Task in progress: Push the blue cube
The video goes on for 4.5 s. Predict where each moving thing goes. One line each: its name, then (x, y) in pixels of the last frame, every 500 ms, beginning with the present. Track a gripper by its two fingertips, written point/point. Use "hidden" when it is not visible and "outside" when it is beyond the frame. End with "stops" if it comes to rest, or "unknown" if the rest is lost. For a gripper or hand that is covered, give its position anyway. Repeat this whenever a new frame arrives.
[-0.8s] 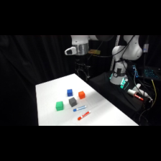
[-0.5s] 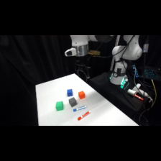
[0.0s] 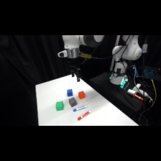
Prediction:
gripper: (73, 76)/(79, 81) (66, 75)/(68, 80) (63, 76)/(63, 79) (64, 77)/(64, 77) (68, 80)/(68, 80) (69, 84)/(69, 84) (70, 90)/(70, 90) (70, 92)/(70, 92) (70, 90)/(70, 91) (73, 82)/(73, 82)

